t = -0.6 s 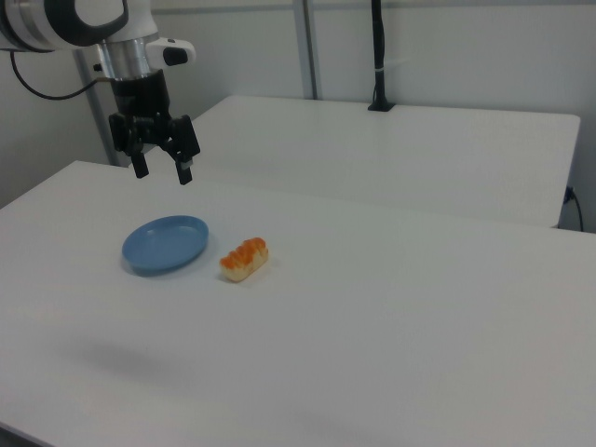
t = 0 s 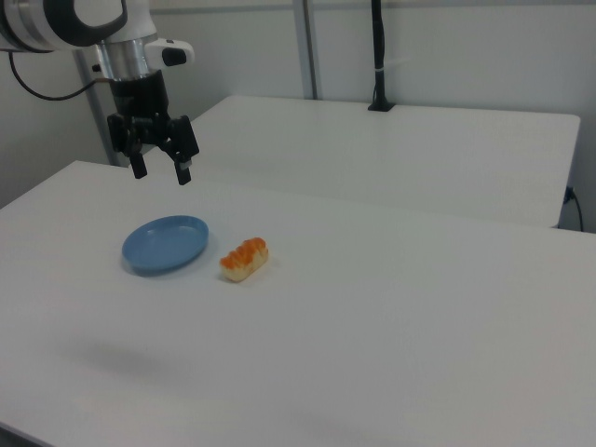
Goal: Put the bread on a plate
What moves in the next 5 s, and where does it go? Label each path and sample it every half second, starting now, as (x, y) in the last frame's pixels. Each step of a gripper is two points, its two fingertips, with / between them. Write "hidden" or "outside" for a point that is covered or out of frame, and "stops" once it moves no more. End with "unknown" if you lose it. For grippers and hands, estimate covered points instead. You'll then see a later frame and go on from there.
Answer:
orange-topped bread roll: (244, 260) (244, 260) (244, 260) (244, 260) (244, 260) (244, 257) (245, 251) (223, 247) (193, 244) (166, 242) (167, 245)
gripper: (187, 183)/(147, 178) (188, 185)/(149, 180) (214, 193)/(175, 189) (252, 231)/(218, 224) (251, 259)/(221, 250) (255, 263)/(229, 256) (252, 261)/(237, 257) (222, 238)/(206, 235) (172, 242)/(155, 239) (178, 243)/(155, 239) (183, 229)/(153, 225)

